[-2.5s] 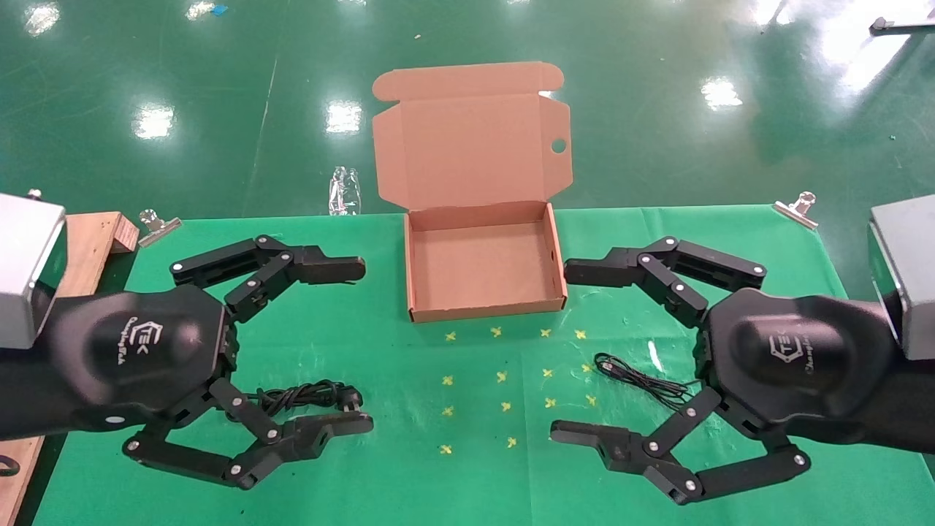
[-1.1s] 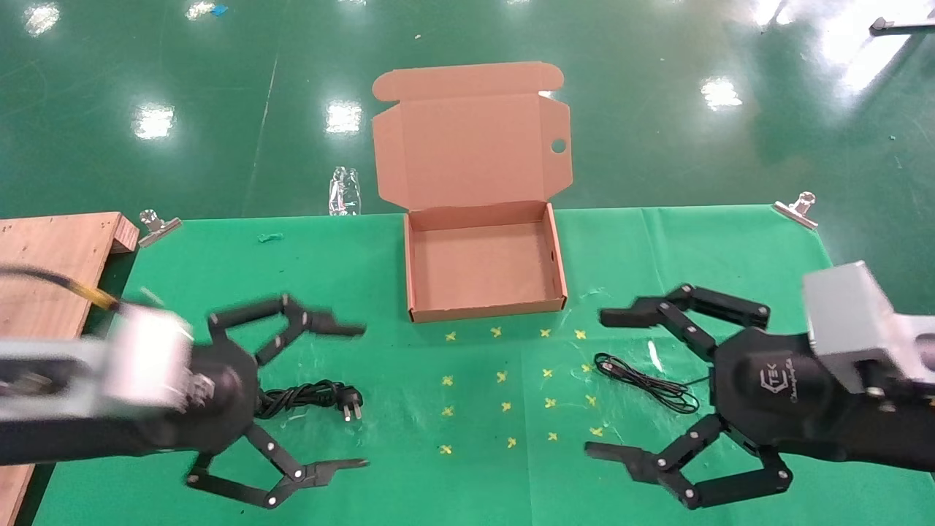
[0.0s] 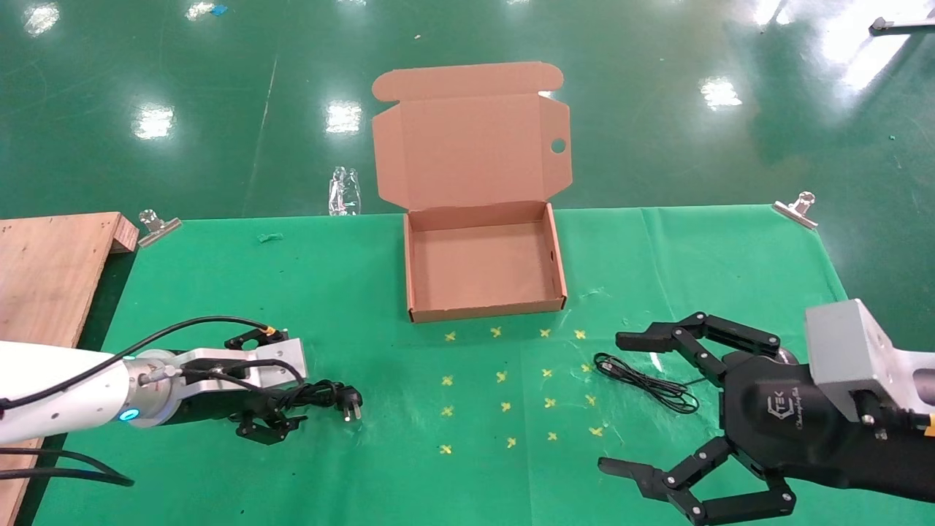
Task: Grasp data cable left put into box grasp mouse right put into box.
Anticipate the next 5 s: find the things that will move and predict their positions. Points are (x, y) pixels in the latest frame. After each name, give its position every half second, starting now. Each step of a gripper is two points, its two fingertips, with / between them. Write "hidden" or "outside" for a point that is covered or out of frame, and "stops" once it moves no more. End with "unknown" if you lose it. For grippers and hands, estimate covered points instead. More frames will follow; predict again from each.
black bundled power cable: (295, 399) (295, 399) (295, 399) (295, 399) (295, 399) (295, 398) (298, 393) (298, 384) (325, 334) (465, 257) (491, 249)
black wired mouse: (758, 362) (758, 362) (758, 362) (758, 362) (758, 362) (758, 362) (758, 362) (758, 360) (753, 345) (734, 315) (713, 290)
robot's left gripper: (295, 421)/(290, 364) (296, 424)/(291, 368) (296, 424)/(291, 368) (296, 424)/(291, 368) (297, 423)/(292, 369) (299, 415)/(295, 376) (301, 404)/(299, 387) (299, 396)/(298, 385) (345, 332)/(344, 321) (482, 257)/(480, 246) (486, 257)/(485, 246)
robot's right gripper: (628, 450)/(639, 358) (672, 461)/(683, 395) (655, 406)/(670, 353) (641, 387)/(657, 338) (641, 384)/(656, 337) (640, 379)/(652, 343) (640, 369)/(645, 352) (647, 349)/(649, 343) (676, 277)/(678, 272) (703, 222)/(706, 216) (717, 201)/(720, 195)

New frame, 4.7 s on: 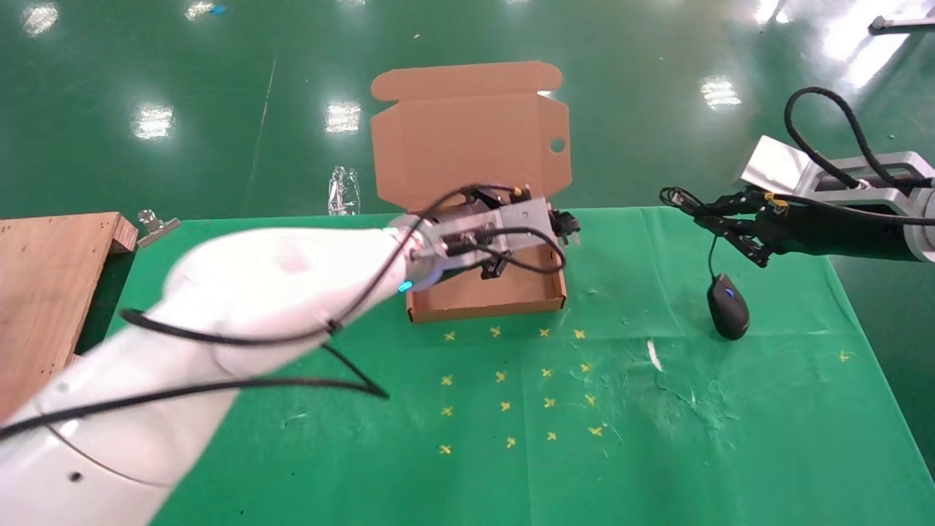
black bundled power cable: (511, 231) (483, 254) (475, 256) stops
black wired mouse: (728, 305) (703, 279) (646, 231) (547, 203) (434, 222) (442, 237) (467, 254) (492, 271) (489, 279) stops
robot's left gripper: (492, 249)/(490, 238) (482, 259)/(482, 248) (431, 221)/(425, 202) (280, 165)/(251, 130) (275, 169)/(237, 124) stops
robot's right gripper: (710, 215)/(713, 209) (718, 192)/(722, 186) (685, 145)/(688, 139) (533, 105)/(535, 97) (425, 140)/(426, 132) (441, 181)/(441, 174) (501, 216)/(502, 210) (507, 223)/(509, 214) (504, 242)/(508, 216) (502, 290)/(516, 240) (509, 322)/(528, 256)

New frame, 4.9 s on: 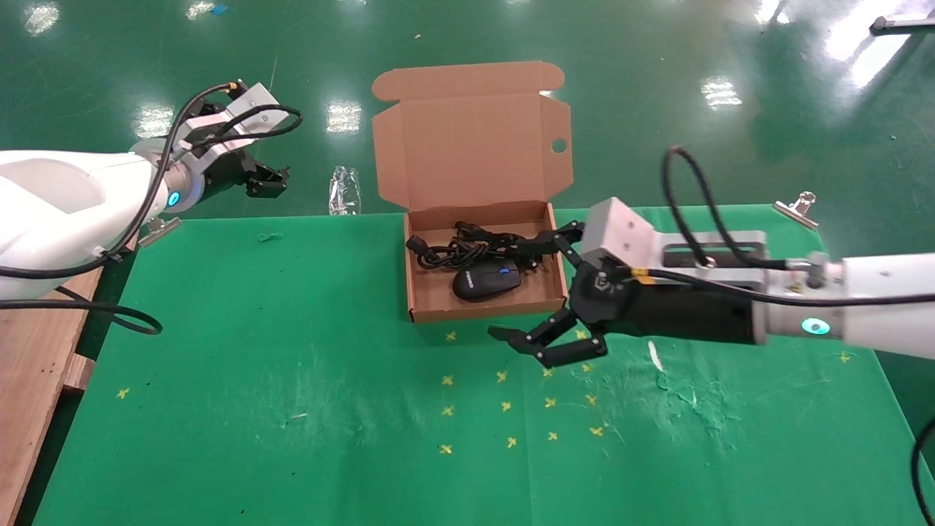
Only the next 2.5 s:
robot's left gripper: (275, 170)/(236, 124) (280, 217)/(242, 175) (317, 300)/(283, 262) (364, 349)/(338, 302) (385, 379)/(370, 302) (346, 421)/(346, 290)
robot's right gripper: (507, 319)/(526, 254) (530, 349)/(548, 266) (577, 396)/(586, 280) (585, 404)/(592, 283) stops

